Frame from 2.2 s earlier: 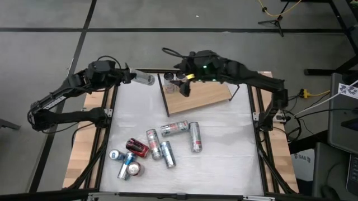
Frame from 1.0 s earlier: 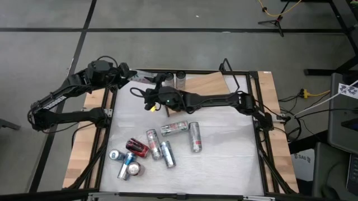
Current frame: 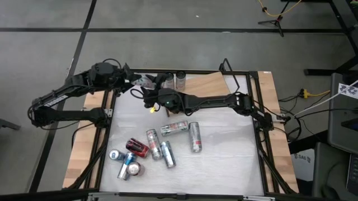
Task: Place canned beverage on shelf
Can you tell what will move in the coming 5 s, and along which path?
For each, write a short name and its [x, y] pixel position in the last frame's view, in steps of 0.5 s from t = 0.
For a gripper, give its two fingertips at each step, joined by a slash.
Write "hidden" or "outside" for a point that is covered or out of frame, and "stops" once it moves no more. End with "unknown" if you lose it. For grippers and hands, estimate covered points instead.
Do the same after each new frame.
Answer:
silver slim beverage can: [144, 82] [146, 82] [147, 83] [147, 82] [148, 82] [152, 80] [176, 66] [198, 65] [211, 76] [207, 83] [202, 87]
robot's left gripper: [137, 83]/[141, 77] [142, 87]/[146, 81] [142, 86]/[146, 81] [142, 87]/[146, 81] [142, 89]/[148, 82] [137, 81]/[140, 75] [130, 76]/[133, 74] [131, 74]/[137, 74] [139, 76]/[146, 77] [150, 75]/[158, 78] [158, 69]/[166, 73]
robot's right gripper: [142, 85]/[147, 74] [145, 87]/[149, 75] [146, 85]/[149, 76] [146, 85]/[149, 77] [146, 85]/[149, 77] [149, 81]/[153, 72] [169, 68]/[175, 57] [206, 68]/[214, 59] [209, 77]/[214, 71] [199, 83]/[204, 76] [195, 89]/[199, 82]

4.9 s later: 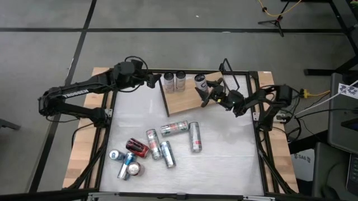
silver slim beverage can: [202, 87] [200, 90] [198, 91] [195, 92] [193, 94] [191, 93] [191, 93] [191, 93] [192, 93] [193, 93] [194, 86]
robot's left gripper: [154, 72]/[162, 75] [177, 70]/[183, 76] [187, 74]/[194, 82] [189, 79]/[197, 85] [187, 85]/[195, 90] [186, 87]/[194, 92] [185, 87]/[192, 91] [185, 86]/[191, 90] [186, 86]/[192, 90] [187, 87]/[192, 91] [188, 79]/[192, 85]
robot's right gripper: [196, 87]/[201, 80] [193, 90]/[198, 83] [192, 92]/[196, 85] [191, 94]/[194, 86] [188, 94]/[191, 86] [186, 94]/[189, 86] [184, 94]/[187, 86] [184, 95]/[187, 86] [184, 98]/[186, 87] [189, 97]/[192, 84] [197, 97]/[200, 84]

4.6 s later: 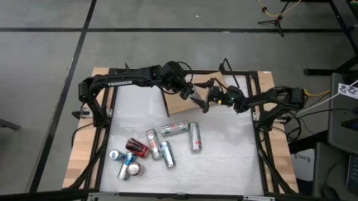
silver slim beverage can: [193, 93] [195, 85] [195, 80] [188, 87] [181, 95] [178, 98] stops
robot's left gripper: [188, 86]/[193, 91] [188, 77]/[192, 82] [191, 71]/[194, 77] [189, 83]/[191, 90] [181, 90]/[183, 98] [178, 91]/[180, 100] [178, 91]/[180, 101] [178, 87]/[180, 97] [173, 80]/[176, 90] [157, 72]/[161, 83] [155, 72]/[159, 83]
robot's right gripper: [191, 97]/[194, 84] [199, 97]/[202, 84] [202, 97]/[205, 85] [207, 94]/[210, 82] [210, 94]/[212, 81] [210, 94]/[212, 81] [210, 94]/[212, 81] [210, 95]/[211, 82] [203, 90]/[205, 77] [189, 90]/[192, 79] [177, 97]/[178, 82]

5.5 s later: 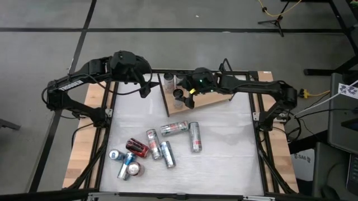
silver slim beverage can: [178, 99] [178, 99] [178, 99] [186, 91] [189, 84] [191, 79] stops
robot's right gripper: [175, 99]/[177, 86] [175, 100]/[177, 87] [175, 99]/[176, 90] [183, 91]/[185, 83] [190, 80]/[192, 72] [187, 77]/[189, 69] [188, 76]/[190, 68] [188, 77]/[190, 69] [188, 78]/[190, 69] [188, 78]/[191, 68] [191, 74]/[195, 62]

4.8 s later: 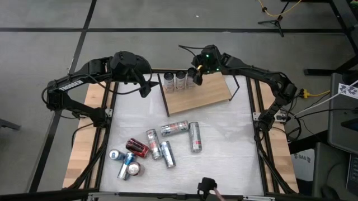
silver slim beverage can: [195, 137] [195, 137] [195, 137] [195, 137] [195, 137] [195, 137] [195, 137] [196, 137] [199, 136] [206, 136] [206, 135]
robot's left gripper: [154, 73]/[159, 83] [148, 84]/[153, 93] [150, 90]/[154, 100] [152, 94]/[154, 104] [152, 97]/[154, 108] [151, 100]/[153, 111] [152, 100]/[153, 111] [152, 99]/[154, 110] [154, 98]/[156, 110] [171, 98]/[174, 109] [163, 105]/[167, 116]
robot's right gripper: [188, 74]/[192, 63] [193, 71]/[197, 60] [191, 79]/[193, 66] [195, 116]/[196, 103] [194, 129]/[199, 116] [194, 129]/[205, 120] [188, 131]/[199, 126] [190, 132]/[200, 127] [192, 134]/[202, 129] [198, 136]/[203, 129] [194, 137]/[196, 128]

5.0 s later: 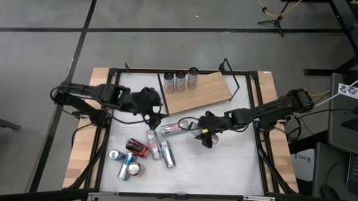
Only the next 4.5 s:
silver slim beverage can: [206, 135] [194, 142] [196, 146] [197, 147] [198, 148] [199, 149] [199, 149] [199, 150] [199, 143] [199, 133]
robot's left gripper: [163, 105]/[167, 116] [166, 120]/[165, 134] [175, 124]/[171, 139] [188, 132]/[184, 147] [193, 137]/[189, 152] [195, 139]/[191, 152] [194, 140]/[191, 152] [194, 140]/[191, 152] [192, 140]/[190, 151] [191, 127]/[194, 134]
robot's right gripper: [194, 137]/[196, 128] [189, 148]/[184, 138] [192, 151]/[186, 142] [194, 153]/[187, 145] [194, 154]/[187, 146] [194, 154]/[188, 146] [194, 154]/[188, 146] [195, 155]/[186, 144] [206, 143]/[197, 131] [219, 132]/[214, 117]

